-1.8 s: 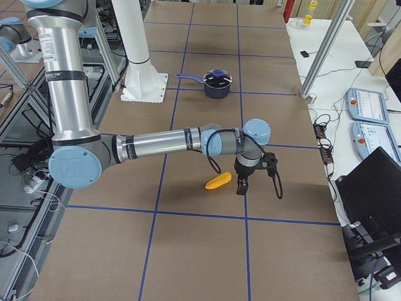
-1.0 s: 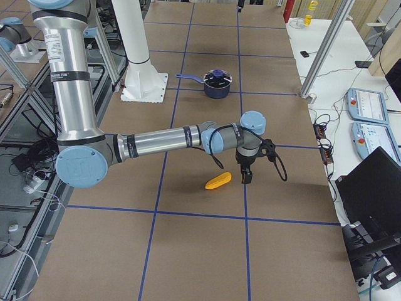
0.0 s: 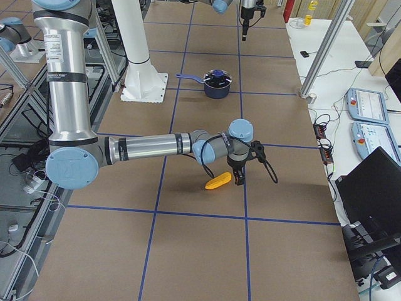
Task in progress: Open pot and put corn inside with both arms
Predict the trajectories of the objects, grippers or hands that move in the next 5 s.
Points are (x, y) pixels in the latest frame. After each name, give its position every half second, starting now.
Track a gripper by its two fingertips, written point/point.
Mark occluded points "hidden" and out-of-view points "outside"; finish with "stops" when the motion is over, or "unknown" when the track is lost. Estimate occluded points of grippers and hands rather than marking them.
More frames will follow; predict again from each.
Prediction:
yellow corn cob: (218, 181) (218, 181) (218, 181) (218, 181) (218, 181) (218, 181) (223, 174) (228, 168) (232, 159) (236, 146) (239, 132)
robot's left gripper: (244, 35)/(243, 41) (235, 47)/(233, 55) (229, 53)/(227, 61) (228, 54)/(226, 62) (228, 54)/(225, 62) (227, 54)/(225, 62) (227, 54)/(225, 62) (226, 55)/(223, 63) (217, 63)/(213, 72) (218, 70)/(213, 78) (218, 71)/(214, 79)
robot's right gripper: (231, 165)/(237, 183) (223, 166)/(229, 183) (217, 169)/(224, 185) (215, 170)/(223, 185) (213, 175)/(221, 189) (214, 177)/(220, 188) (216, 179)/(219, 185) (222, 174)/(226, 180) (231, 155)/(234, 160) (236, 135)/(240, 141) (237, 129)/(241, 135)

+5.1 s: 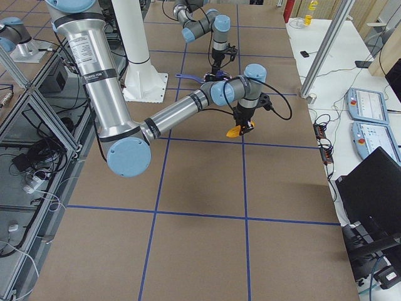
yellow corn cob: (240, 130) (240, 129) (239, 127) (235, 116) (227, 97) (220, 77) (218, 77) (218, 82) (218, 86) stops
glass lid with blue knob: (217, 77) (217, 77) (217, 76) (220, 67) (227, 51) (234, 35) (235, 33) (234, 34) (234, 35) hidden hidden
robot's left gripper: (217, 71)/(214, 79) (217, 74)/(214, 81) (217, 74)/(214, 79) (221, 68)/(218, 73) (228, 51)/(225, 56) (234, 35)/(231, 39) (236, 29)/(232, 33) (236, 29)/(232, 33) (234, 33)/(230, 37) (233, 36)/(229, 40) (231, 38)/(227, 41)
robot's right gripper: (237, 129)/(241, 134) (237, 128)/(241, 133) (237, 127)/(240, 132) (232, 118)/(236, 124) (224, 93)/(226, 98) (216, 76)/(218, 80) (212, 72)/(214, 77) (210, 74)/(212, 79) (211, 69)/(216, 79) (221, 66)/(225, 77) (224, 69)/(228, 80)

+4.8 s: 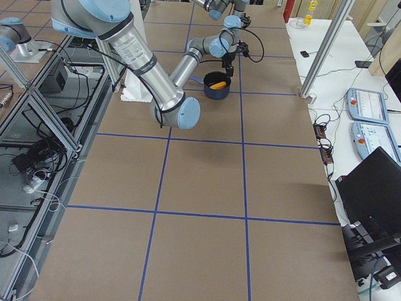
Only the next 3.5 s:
robot's left gripper: (231, 38)/(228, 41) (230, 38)/(226, 42) (230, 38)/(226, 42) (239, 28)/(235, 33) (248, 12)/(244, 17) (247, 7)/(243, 12) (239, 3)/(235, 7) outside/(229, 5)
robot's right gripper: (223, 68)/(228, 79) (224, 70)/(228, 81) (225, 71)/(229, 82) (234, 75)/(237, 86) (254, 94)/(256, 106) (259, 128)/(265, 141) (257, 146)/(262, 163) (238, 175)/(241, 195)

